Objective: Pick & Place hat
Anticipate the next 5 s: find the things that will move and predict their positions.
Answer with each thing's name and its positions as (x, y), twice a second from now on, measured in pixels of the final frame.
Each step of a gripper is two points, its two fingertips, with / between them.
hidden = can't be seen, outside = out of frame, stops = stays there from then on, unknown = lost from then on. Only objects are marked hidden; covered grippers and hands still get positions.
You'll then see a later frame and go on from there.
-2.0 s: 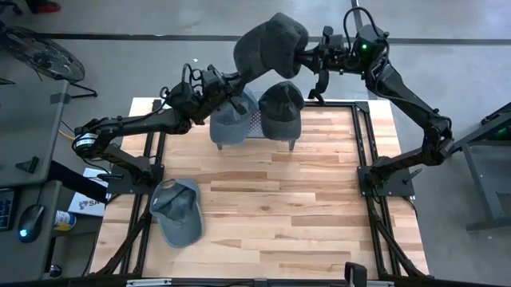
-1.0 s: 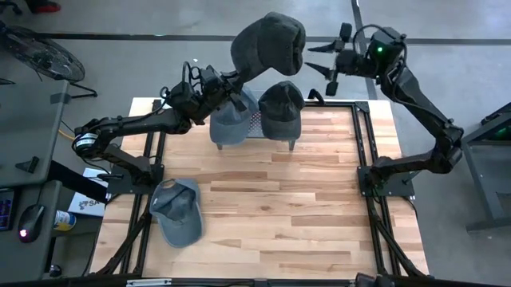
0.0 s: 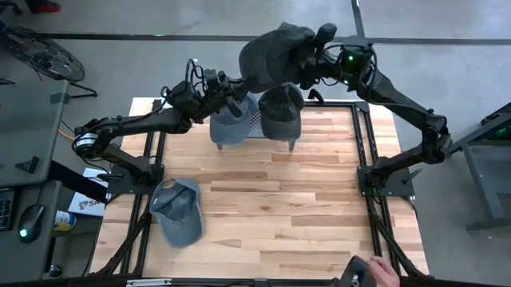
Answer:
dark gray baseball cap: (278, 57) (278, 60) (278, 66) (279, 71) (280, 71) (279, 74) (280, 77) (281, 80) (281, 84) (284, 83) (285, 81)
robot's left gripper: (256, 78)/(256, 79) (256, 79)/(256, 80) (259, 85)/(259, 85) (260, 89)/(260, 89) (260, 88)/(260, 88) (261, 91)/(261, 91) (261, 94)/(261, 94) (261, 94)/(261, 94) (260, 96)/(259, 97) (259, 94)/(259, 94) (258, 88)/(258, 89)
robot's right gripper: (290, 54)/(295, 37) (296, 51)/(306, 36) (295, 55)/(303, 42) (300, 63)/(303, 51) (309, 63)/(312, 51) (300, 74)/(300, 62) (299, 78)/(296, 66) (314, 61)/(316, 49) (306, 79)/(301, 68) (304, 90)/(296, 79) (331, 109)/(314, 99)

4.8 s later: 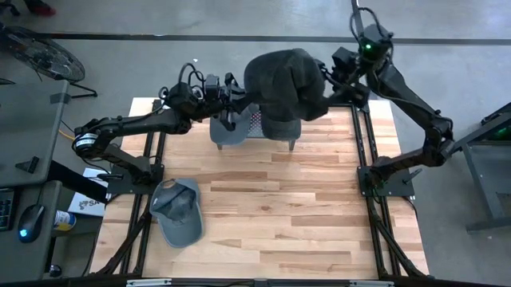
dark gray baseball cap: (285, 83) (286, 77) (287, 71) (285, 63) (279, 53) (279, 55) (278, 58) (276, 54) (274, 50) (274, 52) (275, 64)
robot's left gripper: (259, 91)/(259, 92) (259, 87)/(259, 87) (256, 84)/(256, 84) (253, 76)/(253, 76) (252, 73)/(252, 73) (253, 74)/(253, 74) (254, 77)/(254, 77) (255, 79)/(255, 79) (252, 74)/(253, 74) (253, 75)/(253, 75) (257, 84)/(257, 84)
robot's right gripper: (322, 103)/(307, 93) (342, 110)/(324, 98) (342, 81)/(331, 66) (342, 58)/(341, 38) (316, 72)/(318, 51) (304, 66)/(309, 47) (303, 60)/(309, 43) (305, 55)/(313, 40) (310, 63)/(315, 52) (304, 59)/(310, 53) (286, 69)/(293, 62)

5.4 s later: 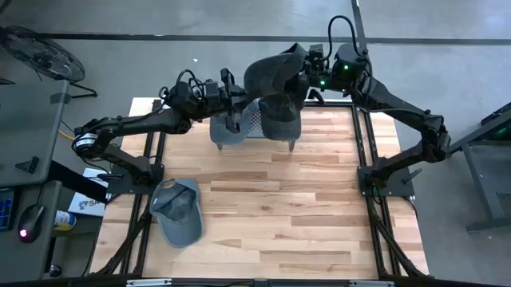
dark gray baseball cap: (276, 74) (274, 64) (275, 59) (285, 69) (301, 86) (293, 99) (284, 106) (284, 109) stops
robot's left gripper: (259, 92)/(259, 92) (259, 89)/(259, 90) (254, 78)/(254, 78) (255, 77)/(255, 78) (247, 70)/(249, 75) (240, 76)/(241, 81) (237, 80)/(238, 85) stops
robot's right gripper: (272, 74)/(276, 64) (277, 74)/(277, 73) (298, 74)/(298, 74) (307, 76)/(307, 76) (319, 69)/(319, 69) (290, 91)/(290, 91) (285, 95)/(285, 95) (284, 99)/(284, 99) stops

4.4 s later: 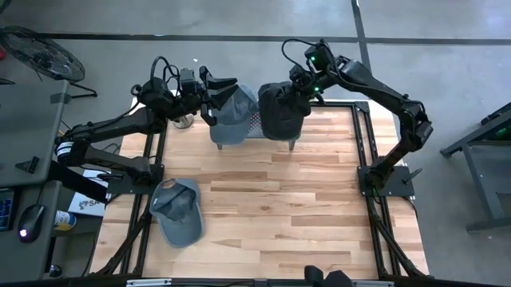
robot's left gripper: (237, 81)/(238, 86) (237, 81)/(238, 86) (237, 81)/(238, 86) (237, 81)/(238, 86) (237, 81)/(238, 86) (234, 81)/(235, 86) (219, 99)/(220, 104) (209, 132)/(210, 136) (201, 163)/(204, 165) (203, 193)/(208, 194) (200, 212)/(205, 212)
robot's right gripper: (280, 101)/(280, 101) (280, 99)/(280, 99) (282, 97)/(282, 95) (281, 99)/(282, 93) (280, 96)/(281, 87) (281, 88)/(283, 79) (290, 78)/(293, 68) (294, 88)/(296, 78) (287, 109)/(289, 97) (286, 122)/(288, 111) (287, 132)/(287, 120)

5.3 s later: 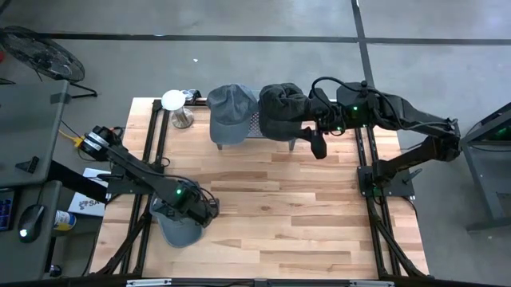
blue baseball cap: (176, 212) (176, 212) (177, 212) (181, 210) (209, 192) (236, 174) (261, 154) (265, 137) (267, 136) (269, 137) (272, 136)
robot's left gripper: (196, 212)/(201, 212) (196, 212)/(202, 212) (196, 213)/(201, 213) (197, 216)/(200, 216) (210, 221)/(210, 221) (240, 207)/(240, 207) (248, 180)/(248, 180) (247, 168)/(247, 168) (251, 166)/(251, 166) stops
robot's right gripper: (287, 132)/(288, 121) (287, 132)/(288, 121) (287, 133)/(288, 121) (287, 133)/(288, 121) (288, 136)/(288, 124) (289, 140)/(288, 128) (289, 140)/(288, 127) (290, 130)/(288, 116) (285, 120)/(285, 106) (281, 129)/(280, 114) (282, 128)/(281, 120)

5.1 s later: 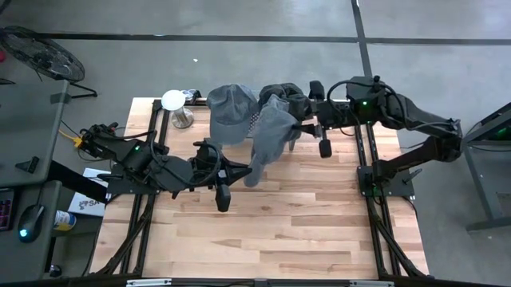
blue baseball cap: (273, 136) (275, 136) (279, 134) (280, 130) (257, 138) (251, 134) (255, 144) (258, 151) (262, 153) (263, 157) (263, 159)
robot's left gripper: (251, 168)/(251, 168) (250, 168)/(250, 169) (248, 159)/(250, 163) (216, 146)/(221, 159) (194, 146)/(197, 156) (186, 147)/(190, 156) (197, 161)/(202, 169) (220, 157)/(227, 169) (252, 132)/(261, 152) (268, 137)/(274, 158) (267, 143)/(272, 162)
robot's right gripper: (286, 127)/(286, 123) (297, 128)/(297, 126) (298, 129)/(298, 127) (284, 126)/(284, 125) (265, 128)/(265, 126) (265, 126)/(265, 125) (267, 134)/(267, 133) (270, 144)/(270, 143) (273, 148)/(273, 146) (273, 150)/(273, 149) (274, 152)/(273, 151)

